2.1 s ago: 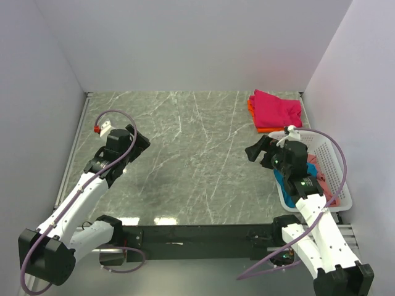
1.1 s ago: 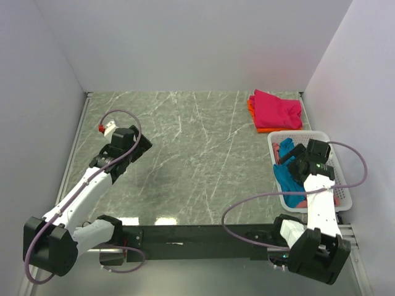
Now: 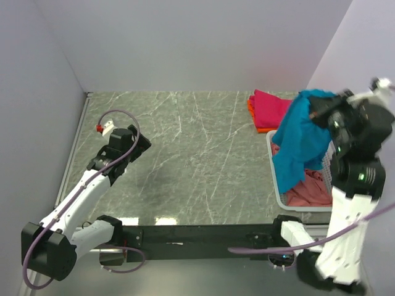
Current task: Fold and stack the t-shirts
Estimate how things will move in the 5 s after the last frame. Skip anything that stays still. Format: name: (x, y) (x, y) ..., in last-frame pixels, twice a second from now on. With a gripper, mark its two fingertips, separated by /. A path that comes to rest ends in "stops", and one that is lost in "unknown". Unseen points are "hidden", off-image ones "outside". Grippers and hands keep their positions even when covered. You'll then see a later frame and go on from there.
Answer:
teal t-shirt: (301, 139) (241, 111) (220, 132) (199, 154) (197, 155) (187, 155) (182, 156) (178, 157) (179, 134) (182, 135) (182, 148)
robot's left gripper: (132, 153)/(148, 140) (131, 156)/(146, 142) (131, 161)/(146, 146) (141, 152)/(155, 140) (146, 152)/(150, 149) (131, 154)/(131, 154) (130, 158)/(130, 158) (126, 147)/(126, 147) (98, 114)/(98, 114) (64, 113)/(64, 113) (105, 125)/(117, 107)
robot's right gripper: (308, 96)/(309, 96) (202, 74)/(203, 74) (233, 151)/(245, 153) (238, 147)/(251, 150) (239, 157)/(252, 160) (236, 156)/(249, 159) (228, 157)/(239, 160) (233, 149)/(233, 149) (262, 114)/(262, 114) (280, 116)/(280, 116) (236, 139)/(244, 141)

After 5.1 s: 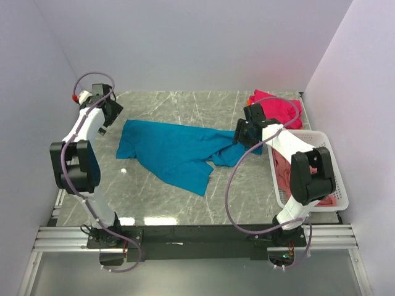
teal t-shirt: (182, 151) (182, 151) (182, 151) (182, 150) (181, 148) (178, 148) (172, 150) (168, 149) (168, 149) (170, 143) (167, 138)
robot's left gripper: (106, 129)/(117, 112) (159, 149)/(175, 139) (195, 188)/(214, 190) (191, 189)/(204, 191) (185, 182)/(185, 182) (122, 157)/(122, 157) (116, 157)/(116, 157) (112, 158)/(112, 158) (113, 157)/(113, 157) (113, 151)/(113, 151) (74, 101)/(74, 101)
robot's right gripper: (234, 143)/(245, 146) (244, 129)/(263, 137) (256, 136)/(275, 146) (261, 139)/(278, 150) (261, 142)/(279, 151) (240, 149)/(258, 153) (234, 162)/(250, 167) (237, 165)/(250, 169) (236, 163)/(243, 165) (241, 156)/(241, 156) (265, 106)/(265, 106)

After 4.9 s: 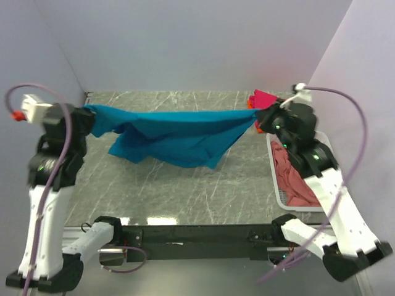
teal t-shirt: (173, 134) (143, 153) (162, 171) (179, 163) (180, 151) (180, 148) (181, 145) (180, 150) (179, 155) stops
robot's left gripper: (86, 109)/(86, 109) (10, 108)/(10, 108) (62, 66)/(62, 66) (141, 102)/(141, 102) (143, 101)/(143, 101) (136, 102)/(136, 102) (132, 96)/(132, 96) (132, 118)/(132, 118) (131, 130)/(131, 130) (134, 143)/(134, 143) (132, 162)/(139, 155)
robot's right gripper: (258, 112)/(258, 112) (301, 115)/(301, 115) (286, 102)/(286, 102) (246, 124)/(246, 124) (241, 113)/(241, 113) (244, 96)/(244, 96) (243, 99)/(243, 99) (244, 106)/(244, 106) (246, 107)/(246, 107) (247, 108)/(247, 108) (246, 125)/(253, 125)

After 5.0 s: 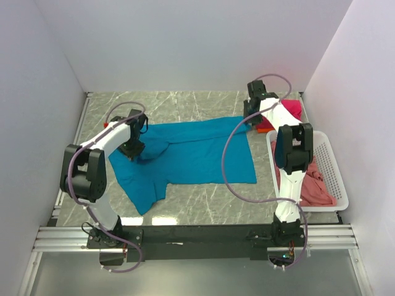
teal t-shirt: (179, 157) (179, 157) (179, 156) (176, 150) (174, 144) stops
robot's left gripper: (133, 160)/(138, 155) (131, 144)/(145, 129) (130, 138)/(143, 125) (128, 125)/(140, 113) (121, 120)/(135, 107) (124, 186)/(137, 169) (126, 199)/(134, 188) (128, 190)/(128, 190) (126, 170)/(126, 170) (125, 161)/(125, 161) (123, 185)/(128, 178)
robot's right gripper: (246, 124)/(252, 124) (232, 112)/(248, 113) (222, 121)/(237, 124) (224, 118)/(239, 121) (226, 119)/(242, 122) (231, 140)/(247, 146) (233, 153)/(249, 158) (231, 167)/(248, 171) (232, 175)/(249, 179) (233, 177)/(245, 180) (237, 178)/(237, 178)

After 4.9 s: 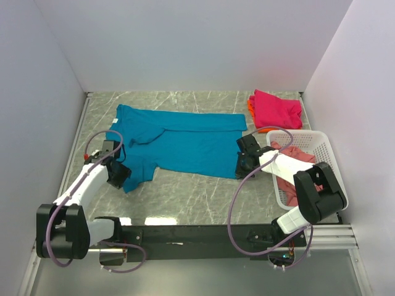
teal t-shirt: (173, 144) (173, 144) (173, 143) (173, 142) (174, 137) (175, 131) (175, 129) stops
robot's left gripper: (123, 184)/(128, 177) (125, 190)/(129, 185) (131, 180)/(131, 180) (130, 156)/(130, 156) (128, 134)/(128, 134) (123, 114)/(123, 114) (126, 106)/(126, 106) (125, 116)/(135, 101) (143, 129)/(155, 116) (147, 131)/(153, 125) (149, 126)/(149, 126)
robot's right gripper: (237, 177)/(238, 178) (237, 177)/(237, 177) (238, 178)/(238, 178) (236, 166)/(236, 166) (236, 151)/(236, 151) (238, 137)/(238, 137) (239, 130)/(239, 130) (237, 121)/(251, 125) (218, 129)/(232, 133) (218, 133)/(231, 136) (219, 136)/(232, 139)

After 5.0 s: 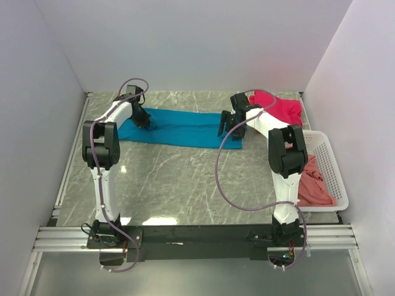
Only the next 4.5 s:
teal t-shirt: (176, 128) (176, 126) (176, 126) (176, 126) (176, 126) (176, 126) (179, 125) (184, 123) stops
robot's left gripper: (149, 125)/(149, 125) (149, 116)/(149, 116) (149, 115)/(158, 108) (150, 101)/(163, 91) (140, 103)/(154, 92) (145, 121)/(159, 110) (154, 109)/(166, 99) (158, 97)/(170, 86) (150, 101)/(164, 92) (145, 104)/(158, 94)
robot's right gripper: (219, 136)/(232, 139) (219, 137)/(232, 141) (219, 137)/(232, 141) (219, 137)/(232, 141) (219, 136)/(233, 140) (219, 136)/(233, 139) (219, 136)/(233, 140) (220, 134)/(233, 138) (221, 109)/(235, 113) (222, 118)/(235, 121)

